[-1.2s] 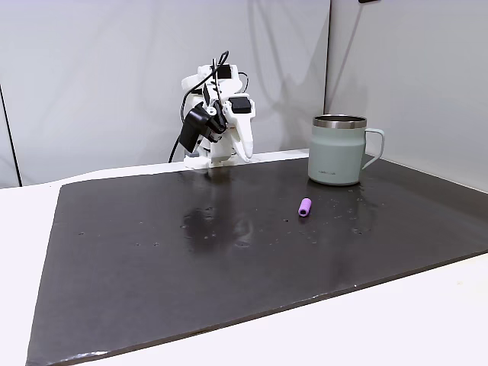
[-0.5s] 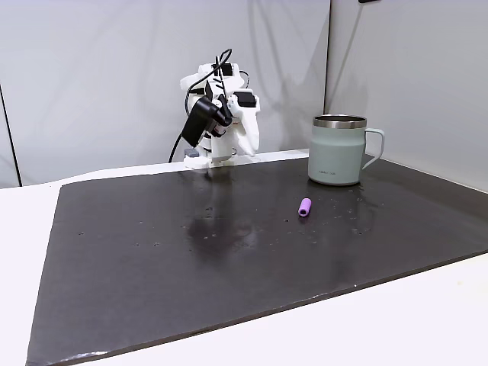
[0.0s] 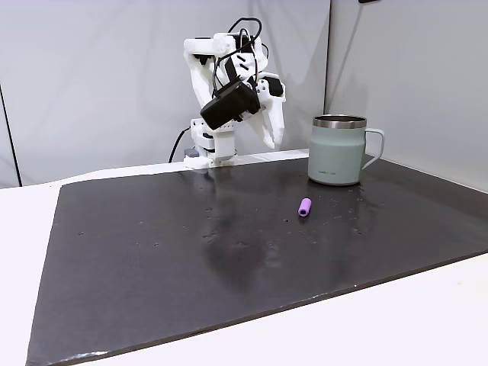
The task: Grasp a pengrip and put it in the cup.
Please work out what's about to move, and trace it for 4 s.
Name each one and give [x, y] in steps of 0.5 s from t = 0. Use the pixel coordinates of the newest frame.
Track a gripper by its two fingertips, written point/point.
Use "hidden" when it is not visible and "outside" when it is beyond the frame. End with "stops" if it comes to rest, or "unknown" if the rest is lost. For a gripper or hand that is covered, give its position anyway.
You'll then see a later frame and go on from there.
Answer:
purple pen grip: [305, 207] [305, 207] [305, 207] [305, 207] [301, 207] [297, 190] [309, 122] [324, 92] [340, 98]
white robot gripper: [273, 149]/[278, 145] [278, 172]/[285, 170] [287, 186]/[300, 184] [293, 196]/[317, 195] [288, 211]/[312, 211] [290, 195]/[303, 195] [301, 127]/[315, 125] [317, 95]/[331, 93] [333, 101]/[347, 99]

